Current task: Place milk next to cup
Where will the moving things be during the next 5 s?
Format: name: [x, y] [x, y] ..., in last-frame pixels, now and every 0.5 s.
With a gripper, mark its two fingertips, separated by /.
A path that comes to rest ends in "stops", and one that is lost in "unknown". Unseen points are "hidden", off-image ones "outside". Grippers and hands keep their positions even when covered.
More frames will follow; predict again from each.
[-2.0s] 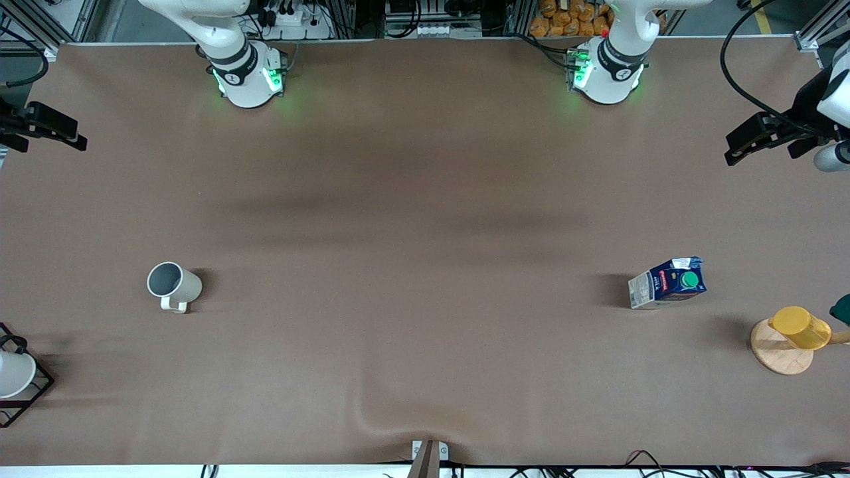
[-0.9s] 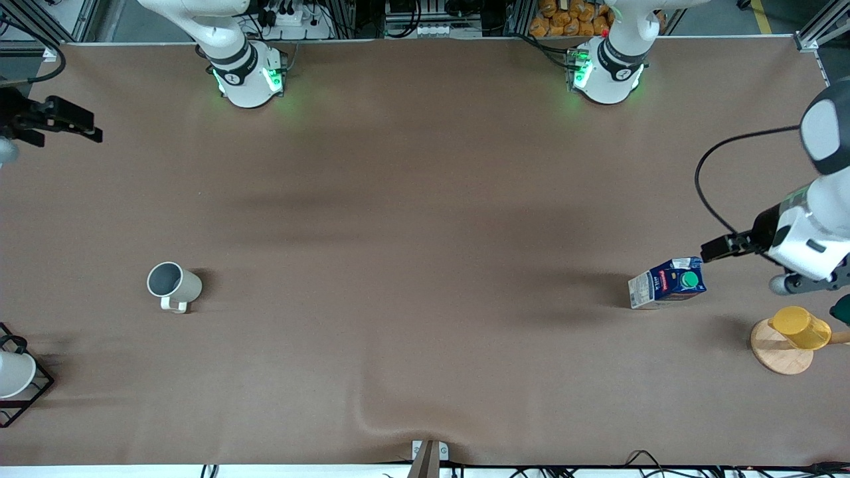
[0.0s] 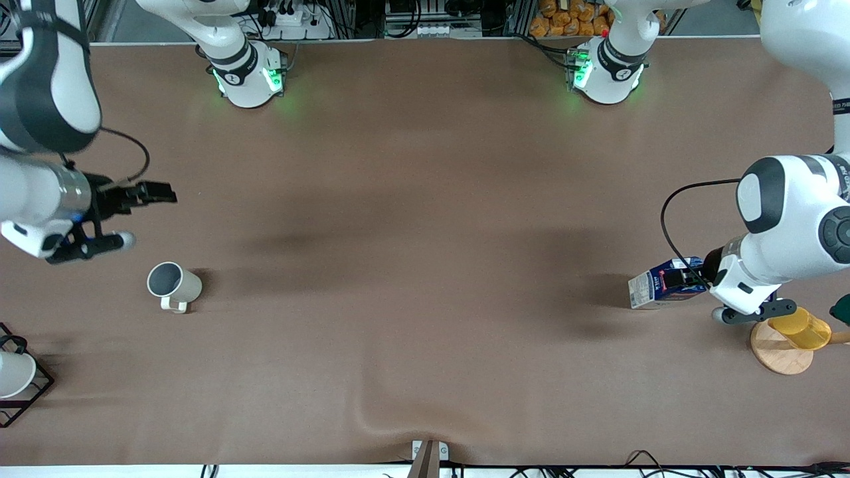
grey mug: [174, 285] [174, 285] [174, 285] [175, 285] [176, 285] [177, 285] [177, 285] [178, 280] [221, 272] [317, 261] [414, 250]
robot's left gripper: [668, 283]/[708, 276] [665, 283]/[704, 276] [670, 282]/[698, 277] [673, 281]/[691, 278] [675, 283]/[693, 280] [679, 283]/[697, 280] [682, 283]/[700, 280] [685, 279]/[703, 277] stops
robot's right gripper: [135, 210]/[177, 199] [142, 253]/[181, 246] [134, 288]/[171, 273] [121, 291]/[155, 274] [136, 297]/[168, 281] [141, 296]/[169, 282] [156, 289]/[158, 288] [149, 283]/[150, 282] [185, 284]/[186, 283] [319, 270]/[320, 268] [403, 255]/[405, 254]

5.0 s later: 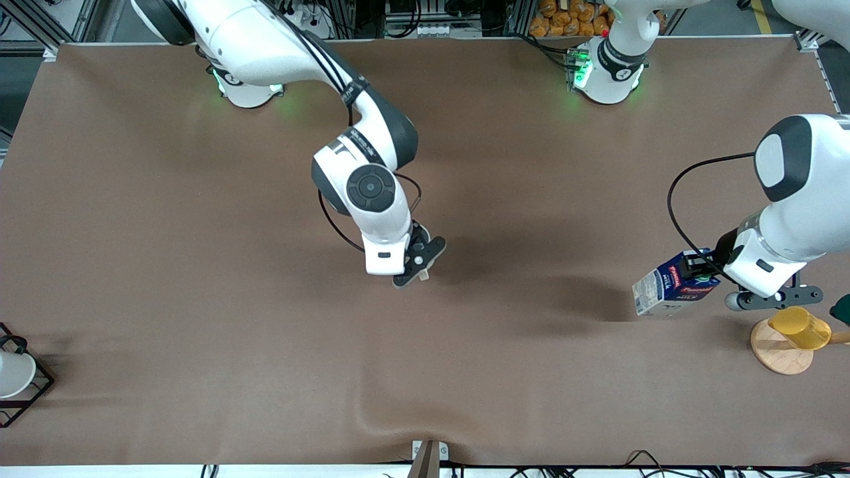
grey mug: [416, 250] [426, 245] [438, 238] stops
blue and white milk carton: [675, 284] [672, 284] [669, 284] [647, 276] [586, 259] [531, 230] [488, 204] [447, 185] [437, 188] stops
robot's left gripper: [684, 276]/[704, 274] [686, 277]/[705, 275] [679, 276]/[699, 275] [657, 269]/[677, 267] [591, 246]/[611, 244] [536, 215]/[555, 215] [481, 190]/[499, 189] [432, 170]/[448, 168] [428, 177]/[444, 175] [428, 183]/[444, 180] [425, 184]/[445, 181]
robot's right gripper: [403, 255]/[405, 254] [411, 253]/[412, 252] [426, 235]/[431, 233] [414, 241]/[442, 227] [375, 245]/[412, 229] [223, 263]/[267, 247] [95, 202]/[145, 188] [49, 157]/[101, 147] [31, 151]/[86, 146] [28, 153]/[88, 149] [17, 156]/[77, 153]

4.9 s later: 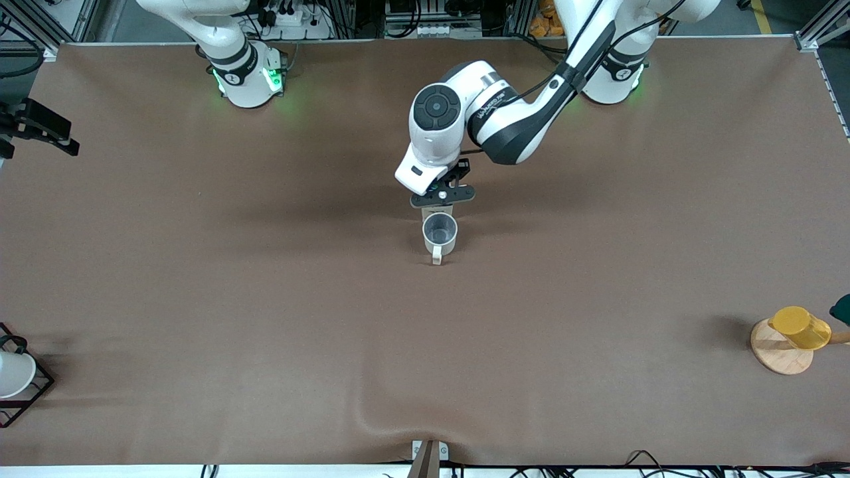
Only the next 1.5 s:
robot's left gripper: [426, 184]/[444, 181] [416, 182]/[454, 176] [454, 163]/[498, 153] [581, 208]/[626, 191]
robot's right gripper: [18, 154]/[78, 151] [15, 158]/[76, 155] [29, 160]/[89, 155] [45, 153]/[102, 154]

